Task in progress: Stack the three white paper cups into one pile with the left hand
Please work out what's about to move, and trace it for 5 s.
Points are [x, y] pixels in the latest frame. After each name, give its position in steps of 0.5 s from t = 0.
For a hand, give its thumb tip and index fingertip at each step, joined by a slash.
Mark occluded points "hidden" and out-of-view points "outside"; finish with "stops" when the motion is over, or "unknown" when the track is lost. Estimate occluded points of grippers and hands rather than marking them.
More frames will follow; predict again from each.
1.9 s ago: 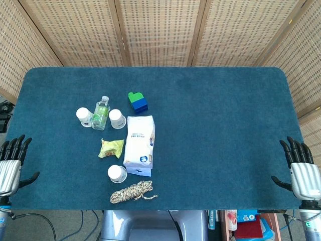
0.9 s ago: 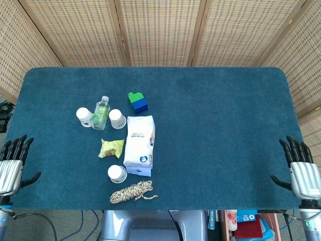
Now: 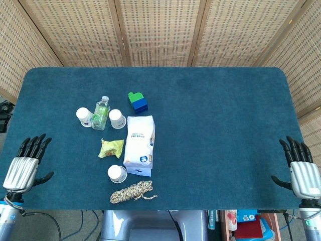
white paper cup: [117, 174] [117, 174] [117, 174] [117, 174] [117, 174] [116, 175] [113, 169] [104, 151] [103, 127] [112, 117] [112, 113]
left robot hand: [53, 172]/[51, 138] [75, 178]/[84, 149] [91, 179]/[102, 155] [102, 179]/[113, 157] [107, 180]/[118, 160] [109, 182]/[120, 165] [107, 176]/[116, 160] [98, 160]/[105, 143] [98, 135]/[103, 118] [107, 124]/[112, 107] [108, 119]/[113, 103]
right robot hand: [271, 176]/[280, 140] [272, 176]/[281, 140] [272, 176]/[281, 140] [274, 176]/[285, 139] [276, 175]/[287, 139] [277, 175]/[288, 139] [277, 175]/[288, 139] [276, 175]/[287, 139] [276, 175]/[288, 139] [280, 173]/[294, 137] [281, 172]/[295, 137]

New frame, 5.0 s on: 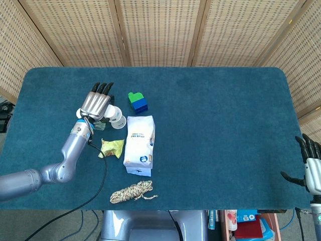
white paper cup: [85, 117] [85, 117] [85, 117] [85, 117] [85, 117] [85, 117] [85, 118] [87, 112] [101, 107] [112, 108] [114, 111]
left robot hand: [108, 119]/[113, 103] [112, 118]/[118, 90] [90, 118]/[94, 85] [66, 122]/[67, 91] [70, 125]/[71, 97] [76, 124]/[78, 101] [80, 124]/[81, 106] [82, 119]/[83, 102] [96, 114]/[98, 97] [107, 115]/[109, 97] [109, 117]/[112, 99]

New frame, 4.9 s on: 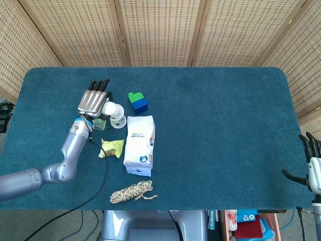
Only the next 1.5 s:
white paper cup: [114, 110] [115, 114] stops
left robot hand: [109, 117]/[111, 100] [109, 119]/[113, 94] [85, 135]/[83, 106] [66, 149]/[59, 115]
right robot hand: [282, 170]/[299, 135] [282, 170]/[299, 135] [278, 171]/[293, 136] [275, 173]/[288, 137]

